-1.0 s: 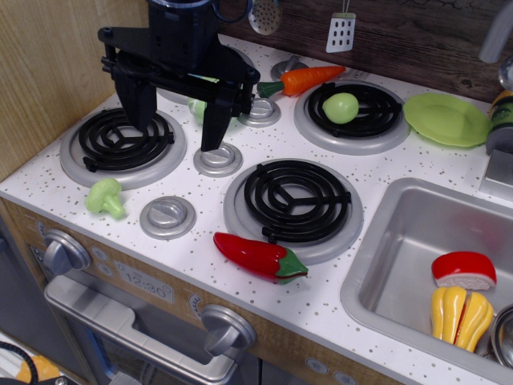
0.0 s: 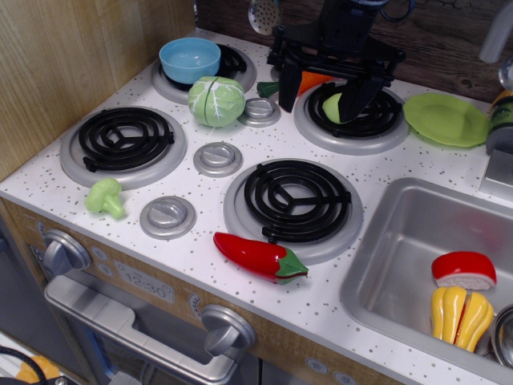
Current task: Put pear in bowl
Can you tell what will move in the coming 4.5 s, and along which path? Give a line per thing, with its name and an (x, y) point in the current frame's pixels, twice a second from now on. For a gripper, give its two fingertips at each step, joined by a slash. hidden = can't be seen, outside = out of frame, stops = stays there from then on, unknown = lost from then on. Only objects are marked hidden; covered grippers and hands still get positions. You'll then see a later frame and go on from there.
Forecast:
small green pear: (341, 107) (341, 107) (341, 107) (339, 107) (332, 105) (321, 96) (272, 44) (228, 22) (204, 18) (182, 59)
black robot gripper: (286, 110)/(345, 122) (318, 105)/(373, 115) (321, 92)/(370, 100) (319, 96)/(368, 104) (307, 111)/(358, 116) (298, 104)/(341, 109) (247, 52)/(288, 63) (206, 30)/(244, 43) (182, 23)/(220, 38) (176, 32)/(217, 49)

